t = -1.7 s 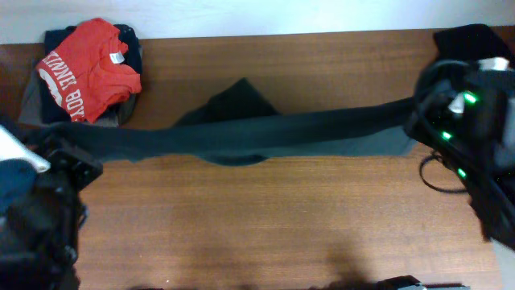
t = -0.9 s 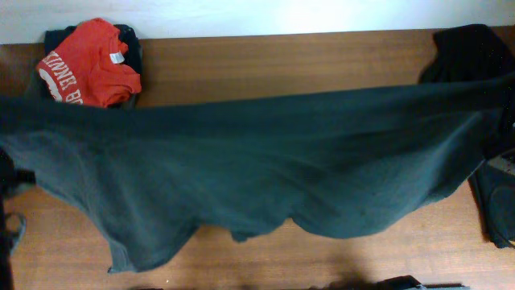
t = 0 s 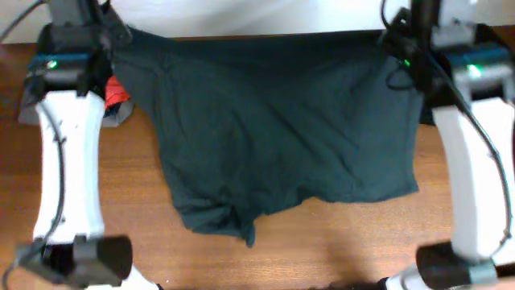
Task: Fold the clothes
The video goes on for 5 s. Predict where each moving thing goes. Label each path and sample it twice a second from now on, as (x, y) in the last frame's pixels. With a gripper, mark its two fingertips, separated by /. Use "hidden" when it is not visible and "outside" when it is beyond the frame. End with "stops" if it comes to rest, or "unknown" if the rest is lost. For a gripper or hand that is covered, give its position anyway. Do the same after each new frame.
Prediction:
dark green t-shirt: (269, 121) (264, 131) (262, 135) stops
robot's left gripper: (98, 26)/(98, 26) (122, 55)/(158, 40) (138, 80)/(180, 68) (162, 142)/(206, 134) (192, 202)/(233, 201) (198, 238)/(236, 233) (200, 234)/(235, 227) (195, 218)/(230, 213) (196, 224)/(230, 217) (205, 217)/(225, 212) (197, 223)/(197, 223)
robot's right gripper: (404, 29)/(406, 31) (386, 34)/(424, 55) (387, 58)/(430, 77) (381, 76)/(423, 94) (381, 76)/(423, 94) (383, 73)/(426, 92) stops

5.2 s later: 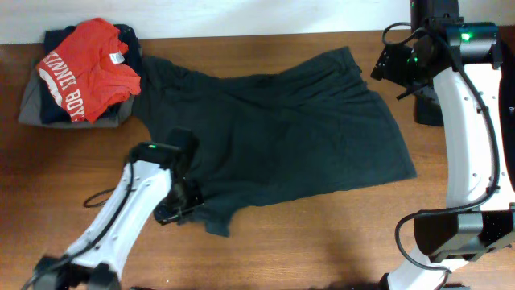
dark green t-shirt: (262, 138) (259, 141) (259, 141) (259, 141) (258, 143) (257, 147) stops
robot's left gripper: (184, 217)/(184, 217) (158, 227)/(196, 211) (171, 243)/(202, 229) (179, 229)/(204, 216) (186, 242)/(186, 242) (154, 226)/(191, 209) (161, 241)/(199, 223) (169, 266)/(205, 245) (174, 257)/(207, 236) (173, 254)/(207, 233) (174, 252)/(207, 231)
robot's right gripper: (383, 74)/(426, 93) (384, 80)/(426, 99) (383, 81)/(426, 99) (384, 81)/(426, 99) (384, 81)/(426, 99) (383, 82)/(425, 100) (385, 102)/(425, 122) (397, 125)/(430, 151) (393, 147)/(424, 172) (377, 174)/(402, 203) (378, 178)/(399, 210)

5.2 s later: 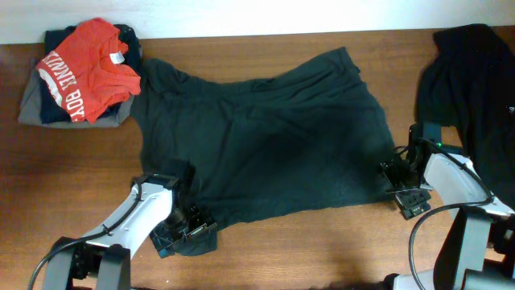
dark green t-shirt: (257, 149) (257, 149) (257, 149) (256, 149) (255, 150) (256, 150) (259, 142) (260, 134) (259, 131) stops
robot's left gripper: (174, 252)/(207, 231) (174, 252)/(208, 230) (174, 250)/(208, 229) (191, 242)/(191, 242) (185, 245)/(185, 245) (181, 247)/(181, 247) (181, 199)/(181, 199) (179, 177)/(180, 177) (176, 166)/(178, 164) (163, 161)/(196, 144) (150, 158)/(189, 146)
robot's right gripper: (382, 179)/(402, 212) (387, 180)/(400, 202) (386, 182)/(398, 204) (393, 192)/(393, 193) (396, 194)/(396, 194) (411, 181)/(411, 181) (414, 170)/(414, 170) (407, 153)/(407, 153) (386, 139)/(386, 139) (383, 118)/(396, 140) (358, 96)/(383, 116)

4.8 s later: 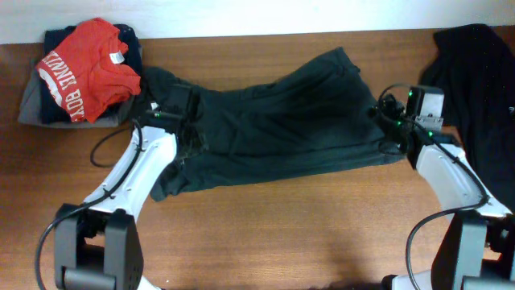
robot's left gripper: (158, 158)/(194, 145) (118, 156)/(156, 135) (85, 174)/(117, 144) (80, 174)/(111, 143) stops
robot's right gripper: (373, 104)/(396, 129) (313, 106)/(342, 114) (250, 133)/(275, 124) (202, 175)/(224, 151) (191, 189)/(206, 164) (189, 195)/(200, 173) (188, 193)/(197, 175) (193, 181)/(195, 178) (200, 166)/(200, 166) (206, 125)/(206, 125) (212, 115)/(225, 106)

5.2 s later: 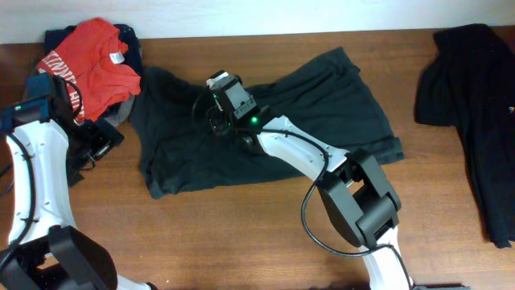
dark green t-shirt: (259, 130) (259, 130) (259, 130) (259, 130) (252, 137) (247, 143) stops
robot's left gripper: (84, 177)/(116, 147) (121, 183)/(155, 164) (165, 179)/(175, 175) (174, 186)/(180, 184) (153, 201)/(159, 198) (128, 197)/(142, 192) (132, 180)/(164, 166) (143, 166)/(175, 156) (137, 150)/(167, 154) (142, 133)/(169, 153) (167, 129)/(185, 155)
robot's right gripper: (214, 112)/(238, 98) (204, 102)/(237, 88) (270, 89)/(285, 91) (332, 109)/(337, 110) (345, 110)/(351, 111) (346, 109)/(353, 111) (344, 105)/(354, 108) (344, 103)/(354, 107) (343, 103)/(354, 106) (331, 99)/(344, 102) (329, 98)/(345, 101)

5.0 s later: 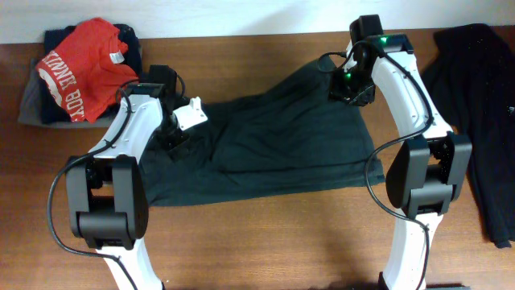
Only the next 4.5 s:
robot's left gripper: (167, 129)/(185, 155) (178, 141)/(192, 167) (181, 138)/(191, 157) (184, 144)/(184, 144) (176, 130)/(178, 134) (150, 101)/(154, 107) (130, 92)/(146, 110) (164, 129)/(182, 147) (147, 143)/(170, 154) (148, 138)/(164, 144)

